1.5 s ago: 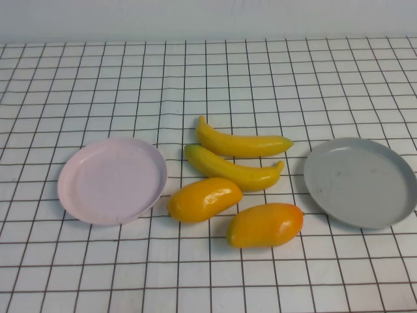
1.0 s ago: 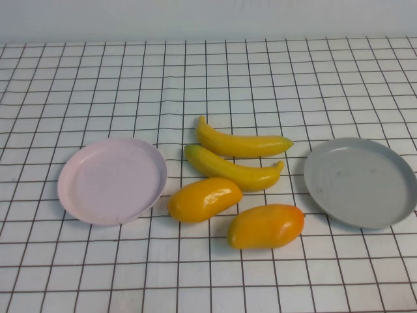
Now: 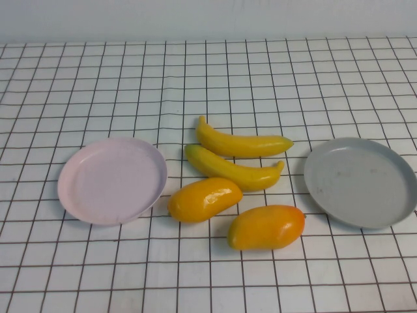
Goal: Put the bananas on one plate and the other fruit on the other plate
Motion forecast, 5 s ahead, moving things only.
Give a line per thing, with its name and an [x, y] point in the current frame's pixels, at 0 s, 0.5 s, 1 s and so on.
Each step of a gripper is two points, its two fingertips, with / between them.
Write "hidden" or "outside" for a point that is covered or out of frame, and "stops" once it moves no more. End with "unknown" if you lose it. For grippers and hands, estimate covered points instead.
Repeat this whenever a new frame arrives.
small orange mango: [205, 200] [205, 200] [205, 200] [205, 200] [205, 199] [205, 197] [155, 176] [108, 166] [90, 171] stops
red-tipped orange mango: [267, 227] [267, 227] [267, 227] [267, 227] [267, 227] [267, 227] [267, 227] [267, 227] [265, 225] [260, 213] [255, 201]
robot's left gripper: outside outside outside [115, 180]/[130, 198] [181, 167]/[205, 201] [196, 188]/[214, 220] [176, 142]/[196, 170] [63, 173]/[99, 193] [143, 158]/[173, 190] [271, 199]/[278, 247] [267, 207]/[274, 249]

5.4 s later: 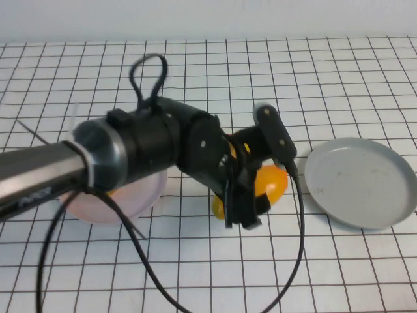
red-tipped orange mango: [250, 192] [190, 185] [130, 178] [135, 179] stops
robot's left gripper: [247, 175]/[261, 208] [124, 146]/[151, 163] [117, 150]/[144, 168] [89, 159]/[89, 159] [19, 255]/[19, 255] outside outside outside stops

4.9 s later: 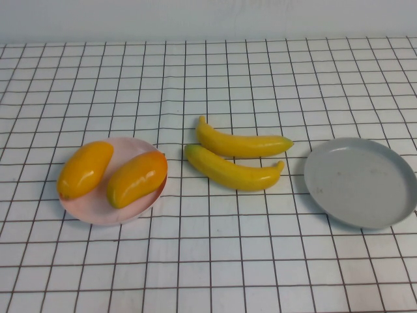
yellow banana: [233, 171] [233, 171] [233, 171] [233, 171] [233, 171] [241, 162] [275, 154] [332, 168] [376, 180] stops
robot's right gripper: outside outside outside [324, 165]/[337, 143] [241, 175]/[249, 152] [235, 184]/[241, 170] [297, 156]/[312, 145] [371, 186]/[390, 177] [336, 151]/[366, 136] [254, 162]/[267, 136] [243, 157]/[249, 142]

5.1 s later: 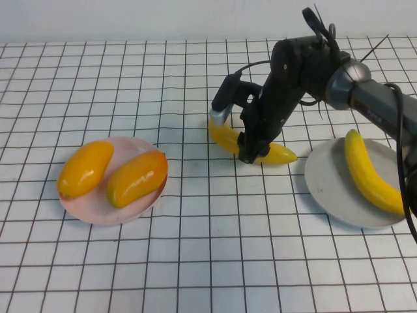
yellow banana: [374, 179] [380, 183] [383, 185] stops
yellow banana: [248, 144] [318, 173] [355, 189] [347, 188] stops
robot's right gripper: [244, 158]/[251, 145] [315, 146]/[331, 136] [339, 198]/[359, 188] [326, 131]/[331, 130] outside outside outside outside outside stops

